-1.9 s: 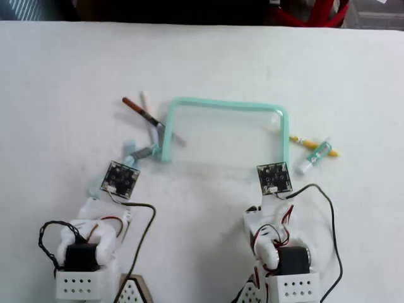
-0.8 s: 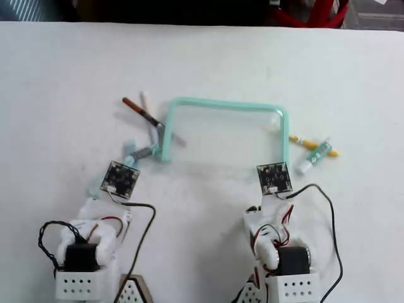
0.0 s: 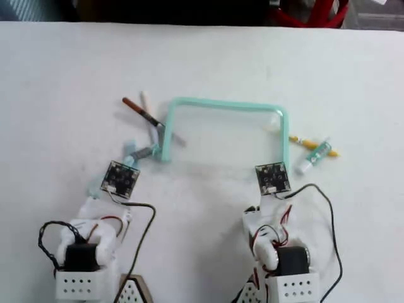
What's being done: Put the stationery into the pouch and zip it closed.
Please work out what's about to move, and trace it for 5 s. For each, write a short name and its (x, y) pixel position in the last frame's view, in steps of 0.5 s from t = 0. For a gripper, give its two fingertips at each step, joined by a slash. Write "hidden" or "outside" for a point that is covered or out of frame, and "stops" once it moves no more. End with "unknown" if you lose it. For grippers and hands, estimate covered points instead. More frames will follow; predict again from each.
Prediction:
clear pouch with teal zipper: (225, 137) (225, 137) (225, 137) (225, 137) (225, 137) (225, 139) (222, 144) (219, 150) (200, 136) (213, 124) (217, 126)
brown and black pen: (154, 121) (154, 121) (154, 121) (154, 121) (154, 121) (154, 121) (155, 123) (156, 125) (165, 121) (172, 117) (172, 117)
left gripper: (107, 191)/(120, 194) (95, 149)/(120, 155) (131, 145)/(168, 165) (134, 143)/(166, 158) (137, 140)/(167, 138) (139, 157)/(156, 140) (140, 152)/(153, 141) (141, 147)/(150, 141) (147, 105)/(157, 104) (193, 59)/(206, 57) (202, 67)/(215, 65)
right gripper: (252, 206)/(260, 206) (239, 178)/(254, 177) (237, 183)/(251, 179) (239, 182)/(253, 179) (239, 182)/(253, 179) (239, 183)/(253, 180) (239, 183)/(253, 180) (239, 183)/(253, 180) (239, 183)/(253, 180) (247, 182)/(260, 179) (293, 159)/(311, 157)

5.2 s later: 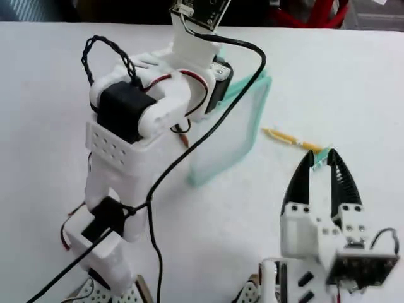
clear pouch with teal zipper: (218, 127) (219, 127) (220, 129) (221, 131) (218, 130) (215, 128) (229, 134) (237, 142) stops
left gripper: (205, 71)/(218, 68) (205, 71)/(218, 68) (205, 67)/(219, 65) (204, 63)/(218, 60) (200, 65)/(214, 62) (196, 67)/(210, 65) (220, 77)/(235, 76) (226, 78)/(240, 79) (225, 78)/(239, 79) (210, 73)/(233, 79) (176, 63)/(220, 80)
right gripper: (311, 150)/(332, 148) (237, 140)/(266, 123) (202, 121)/(233, 106) (213, 104)/(245, 92) (201, 105)/(233, 86) (189, 104)/(214, 80) (206, 107)/(239, 80) (212, 107)/(246, 76) (215, 105)/(240, 82) (216, 102)/(235, 87) (218, 98)/(235, 88)

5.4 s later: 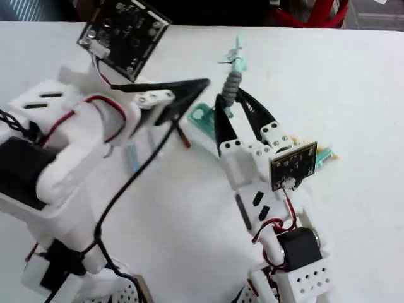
clear pouch with teal zipper: (236, 141) (252, 146) (237, 155) (233, 179) (230, 165) (241, 148) (246, 137) (244, 130) (242, 129) (238, 128) (245, 126)
left gripper: (148, 56)/(210, 81) (144, 85)/(199, 151) (158, 120)/(189, 153) (167, 126)/(196, 157) (148, 130)/(184, 158) (148, 145)/(191, 172) (175, 162)/(216, 192) (190, 161)/(229, 192) (203, 148)/(241, 177) (207, 136)/(243, 157) (216, 129)/(245, 138)
right gripper: (219, 94)/(235, 88) (234, 92)/(252, 86) (206, 93)/(222, 87) (208, 135)/(225, 129) (214, 106)/(230, 98) (238, 73)/(255, 68) (249, 55)/(266, 53) (243, 50)/(260, 49) (241, 51)/(258, 50) (243, 53)/(261, 52) (261, 58)/(278, 57)

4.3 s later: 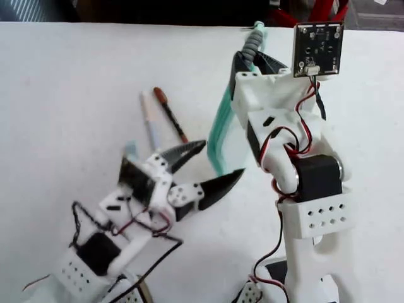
clear pouch with teal zipper: (238, 128) (239, 128) (255, 122) (259, 114) (241, 112) (244, 114) (246, 112) (247, 110) (241, 106) (235, 103) (234, 102)
left gripper: (206, 141)/(245, 169) (207, 129)/(240, 140) (230, 128)/(254, 137) (237, 125)/(251, 130) (220, 119)/(230, 123) (220, 119)/(227, 124) (221, 118)/(228, 123) (222, 117)/(229, 122) (217, 115)/(225, 120) (212, 113)/(220, 117) (211, 112)/(219, 117)
right gripper: (237, 52)/(255, 51) (252, 54)/(270, 54) (275, 62)/(290, 63) (290, 67)/(304, 68) (276, 72)/(291, 73) (266, 76)/(282, 76) (258, 80)/(276, 79) (257, 81)/(277, 80) (257, 113)/(283, 108) (258, 144)/(288, 137) (286, 149)/(338, 133)

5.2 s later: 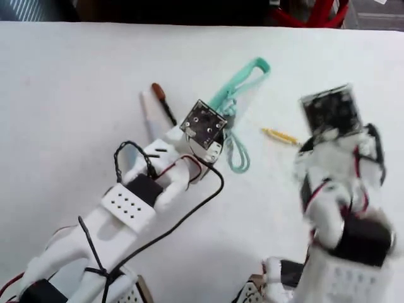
clear pouch with teal zipper: (234, 102) (239, 104) (236, 107) (220, 100) (220, 100) (220, 100) (220, 100) (222, 107) (213, 125) (208, 133) (209, 132)
green and white glue stick: hidden (317, 162) (317, 162) hidden hidden hidden (344, 124) (303, 84) (261, 59) (237, 59) (237, 67)
left gripper: (211, 112)/(219, 117) (219, 111)/(227, 116) (214, 116)/(222, 120) (202, 110)/(210, 114) (202, 110)/(210, 114) (202, 110)/(210, 114) (202, 110)/(210, 114) (204, 119)/(212, 123) (192, 142)/(203, 147) (187, 153)/(199, 159) (188, 151)/(202, 157)
right gripper: (304, 146)/(369, 125) (323, 142)/(348, 112) (322, 155)/(337, 127) (317, 169)/(325, 142) (317, 169)/(318, 151) (324, 159)/(325, 146) (341, 132)/(357, 114) (292, 84)/(315, 78) (247, 56)/(272, 54) (222, 57)/(248, 55) (223, 64)/(247, 63)

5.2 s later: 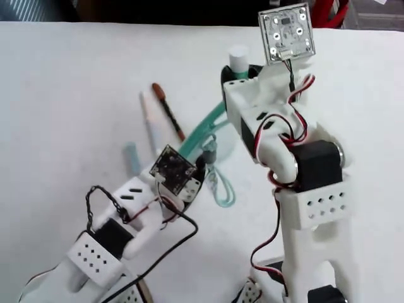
clear pouch with teal zipper: (210, 132) (209, 129) (208, 126) (210, 126) (211, 125) (208, 123) (205, 121) stops
green and white glue stick: (240, 69) (234, 90) hidden hidden hidden hidden hidden hidden hidden hidden hidden
yellow pen: hidden (300, 143) (300, 143) (300, 143) (300, 143) (300, 143) (300, 143) (309, 138) (323, 129) (334, 122) (338, 121)
left gripper: (188, 151)/(202, 157) (185, 150)/(210, 157) (172, 143)/(204, 150) (171, 141)/(205, 149) (171, 141)/(205, 149) (172, 141)/(203, 146) (173, 140)/(200, 142) stops
right gripper: (226, 66)/(249, 65) (220, 86)/(243, 84) (214, 88)/(244, 82) (217, 90)/(259, 78) (293, 66)/(341, 63) (294, 101)/(326, 89) (296, 136)/(312, 116) (305, 144)/(314, 125) (320, 135)/(328, 122) (331, 128)/(338, 119) (335, 126)/(342, 117)

